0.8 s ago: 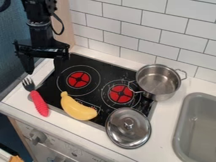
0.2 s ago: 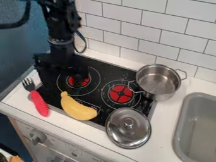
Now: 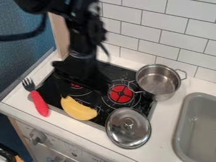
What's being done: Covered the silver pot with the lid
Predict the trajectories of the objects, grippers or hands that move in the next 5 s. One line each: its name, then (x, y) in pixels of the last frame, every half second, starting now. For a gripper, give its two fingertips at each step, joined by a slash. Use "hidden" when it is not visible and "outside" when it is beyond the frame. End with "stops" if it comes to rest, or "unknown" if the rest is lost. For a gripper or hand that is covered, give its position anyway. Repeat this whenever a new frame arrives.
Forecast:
silver pot lid: (128, 128) (128, 128) (128, 128) (128, 128) (129, 129) (125, 122) (132, 104) (143, 87) (152, 78) (159, 79) (161, 79)
black robot gripper: (64, 97)/(94, 106) (90, 107)/(119, 119) (110, 114)/(137, 130) (116, 120)/(137, 135) (123, 128)/(130, 131) (120, 122)/(127, 125) (127, 102)/(135, 105) (138, 84)/(146, 87) (148, 75)/(155, 77) (154, 75)/(162, 78) (147, 73)/(166, 79)

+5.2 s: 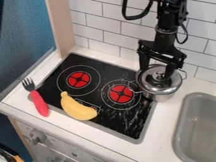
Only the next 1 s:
silver pot: (158, 83) (157, 82) (154, 81)
black robot gripper: (143, 71)/(166, 79) (139, 66)/(162, 75) (132, 60)/(155, 68)

